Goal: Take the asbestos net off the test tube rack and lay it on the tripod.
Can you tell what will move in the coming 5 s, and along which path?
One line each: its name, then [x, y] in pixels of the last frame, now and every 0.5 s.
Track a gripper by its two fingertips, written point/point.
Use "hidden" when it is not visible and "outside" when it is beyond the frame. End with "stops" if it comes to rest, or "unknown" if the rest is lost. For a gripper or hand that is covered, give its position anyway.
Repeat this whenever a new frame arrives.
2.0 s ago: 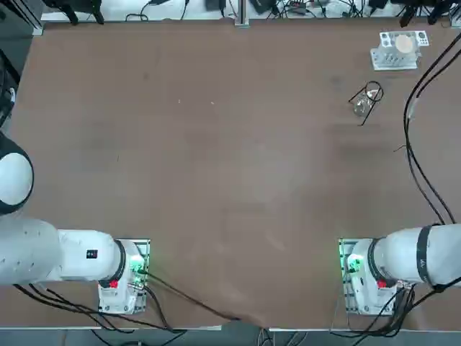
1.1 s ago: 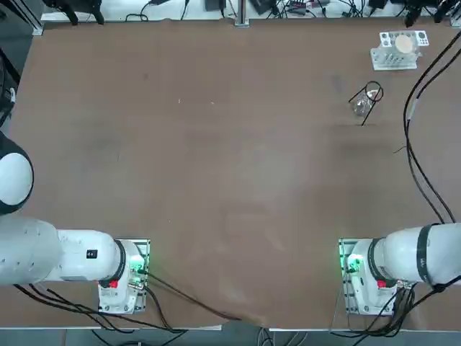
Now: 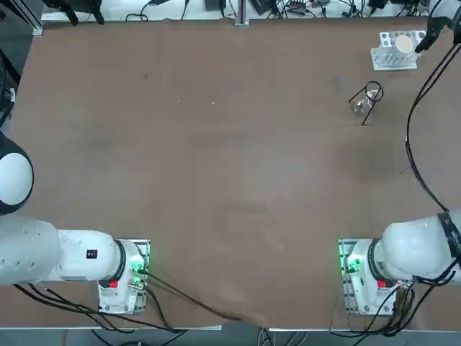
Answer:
right gripper: [417, 51]/[431, 28] [424, 58]/[426, 33] [417, 58]/[420, 34] [411, 59]/[413, 35] [408, 55]/[410, 38] [406, 51]/[407, 42] [405, 48]/[405, 43] [406, 45]/[407, 41] [415, 28]/[416, 25] outside outside

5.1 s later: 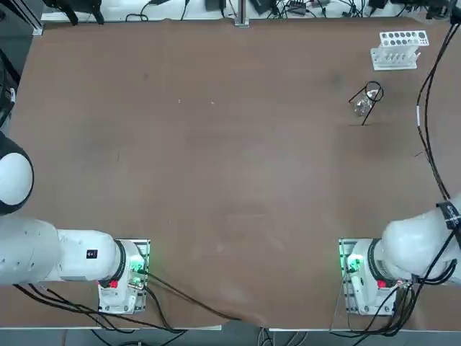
right gripper: outside outside outside outside [380, 28]/[380, 25] [371, 50]/[371, 47] [367, 64]/[367, 61] [364, 73]/[364, 70] [362, 80]/[362, 77] [362, 83]/[362, 80] [362, 86]/[362, 83]

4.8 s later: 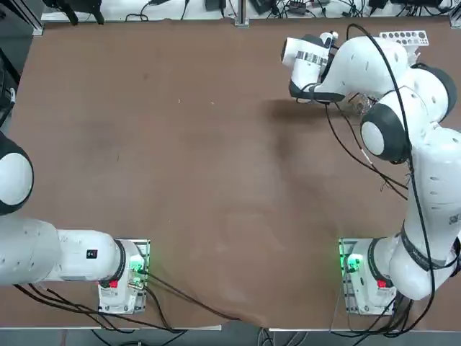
right gripper: [362, 84]/[362, 81] [362, 87]/[362, 84] [362, 90]/[362, 87] [362, 94]/[362, 91] [362, 94]/[362, 92] [363, 94]/[363, 92] [364, 94]/[364, 91] [364, 97]/[364, 88] [363, 102]/[365, 82] [364, 86]/[366, 65] [364, 70]/[367, 48]

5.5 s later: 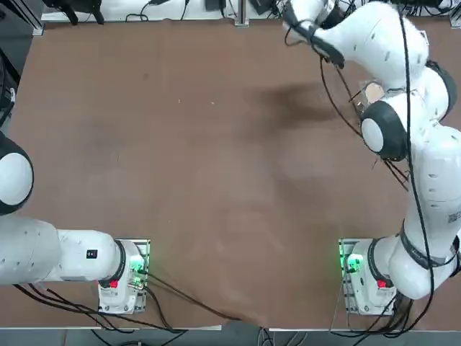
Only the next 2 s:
right gripper: [364, 55]/[367, 31] [364, 29]/[370, 11] [369, 17]/[388, 5] [385, 13]/[410, 9] [395, 24]/[421, 23]

